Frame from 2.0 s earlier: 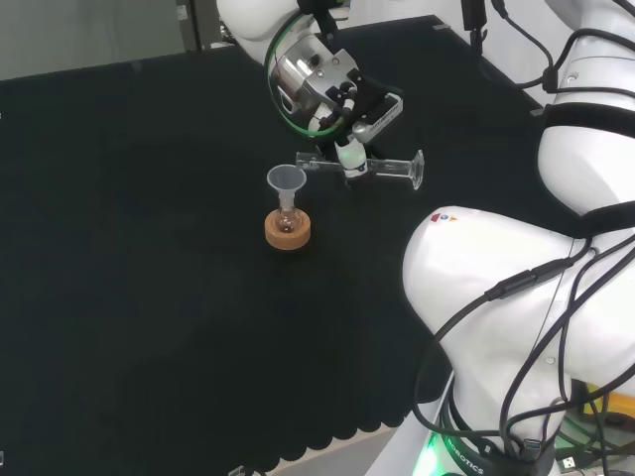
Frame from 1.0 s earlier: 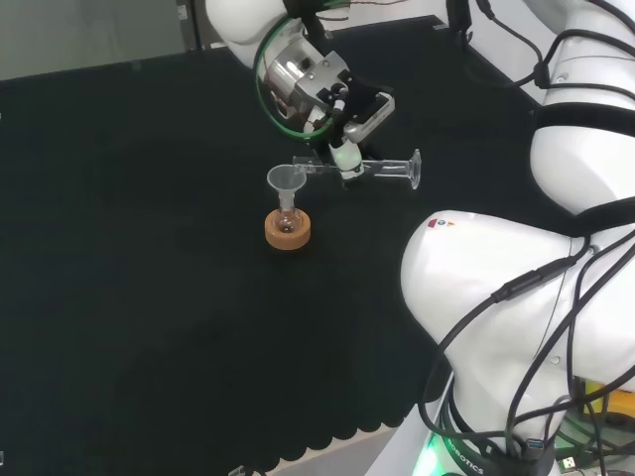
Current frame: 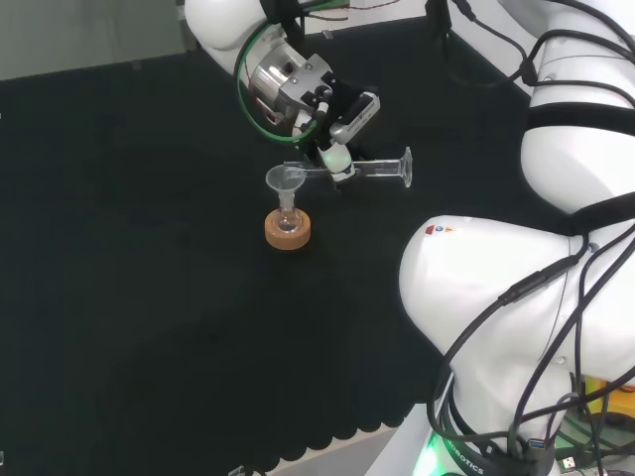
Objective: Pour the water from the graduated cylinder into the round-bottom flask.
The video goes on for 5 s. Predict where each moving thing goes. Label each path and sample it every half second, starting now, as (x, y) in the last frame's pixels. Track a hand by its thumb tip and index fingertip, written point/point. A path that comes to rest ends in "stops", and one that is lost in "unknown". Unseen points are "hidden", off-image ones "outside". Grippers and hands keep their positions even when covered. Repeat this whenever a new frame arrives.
clear glass graduated cylinder: (347, 169) (348, 167) (348, 165) (346, 165) (347, 164) (350, 162) (350, 161) (349, 161) (351, 160) (352, 157) (347, 153)
white and black robot hand: (338, 186)/(320, 171) (339, 185)/(321, 169) (339, 183)/(321, 168) (337, 184)/(319, 169) (339, 184)/(321, 168) (341, 182)/(323, 166) (341, 180)/(323, 165) (340, 180)/(322, 164) (341, 179)/(323, 162) (342, 174)/(325, 156) (336, 170)/(321, 151)

